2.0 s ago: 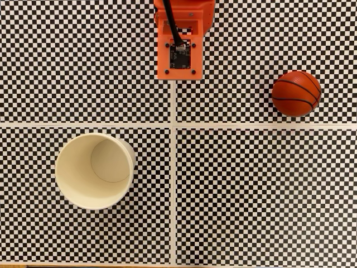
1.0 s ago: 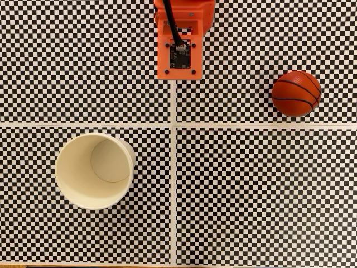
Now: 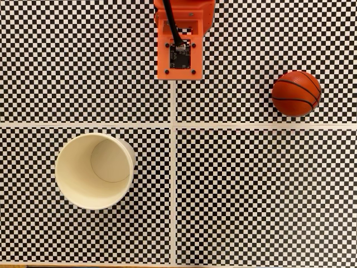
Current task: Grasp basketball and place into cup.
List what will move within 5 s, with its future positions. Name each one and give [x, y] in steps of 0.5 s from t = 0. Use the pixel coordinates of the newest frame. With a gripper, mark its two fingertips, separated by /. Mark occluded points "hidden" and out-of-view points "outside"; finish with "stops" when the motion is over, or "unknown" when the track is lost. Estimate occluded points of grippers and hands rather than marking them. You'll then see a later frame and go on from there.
orange robot gripper: [175, 49]/[187, 49] [175, 49]/[187, 49] [175, 49]/[187, 49] [175, 49]/[187, 49] [178, 52]/[191, 52] [180, 54]/[194, 54] [189, 58]/[203, 57] [221, 66]/[238, 64] [243, 77]/[272, 70] [250, 91]/[304, 76] [240, 93]/[312, 78]

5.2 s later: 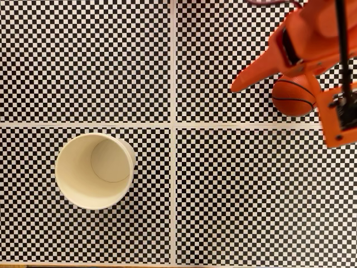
small orange basketball: [296, 93] [296, 93] [296, 93] [296, 93] [299, 102] [303, 116] [307, 130] [268, 146] [167, 168] [76, 158] [55, 172]
orange robot gripper: [233, 90]/[310, 78] [245, 95]/[314, 83] [254, 99]/[316, 89] [259, 101]/[316, 96] [266, 109]/[317, 107] [275, 121]/[320, 120] [283, 134]/[323, 133] [245, 154]/[292, 156] [139, 172]/[191, 185] [49, 152]/[94, 172] [32, 166]/[71, 186]

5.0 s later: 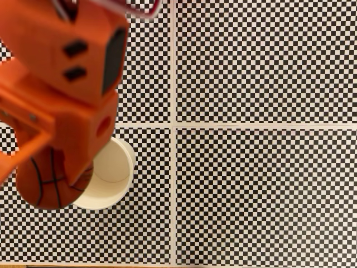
small orange basketball: [55, 172] [64, 176] [75, 180] [73, 177] [69, 175] [81, 177] [97, 168] [90, 174] hidden [101, 163] [101, 163]
orange robot gripper: [32, 166]/[71, 186] [43, 170]/[78, 189] [54, 174]/[90, 191] [51, 171]/[88, 188] [48, 170]/[92, 191] [49, 173]/[105, 199] [45, 172]/[107, 204] [59, 180]/[115, 206] [111, 186]/[159, 197] [151, 142]/[189, 147] [170, 113]/[200, 116]

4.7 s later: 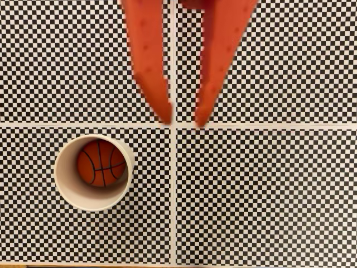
orange robot gripper: [167, 124]/[201, 127] [172, 105]/[199, 108] [176, 94]/[197, 97] [167, 109]/[183, 110] [168, 88]/[181, 88] [165, 59]/[178, 60] [177, 52]/[189, 52] [183, 50]/[195, 49] stops

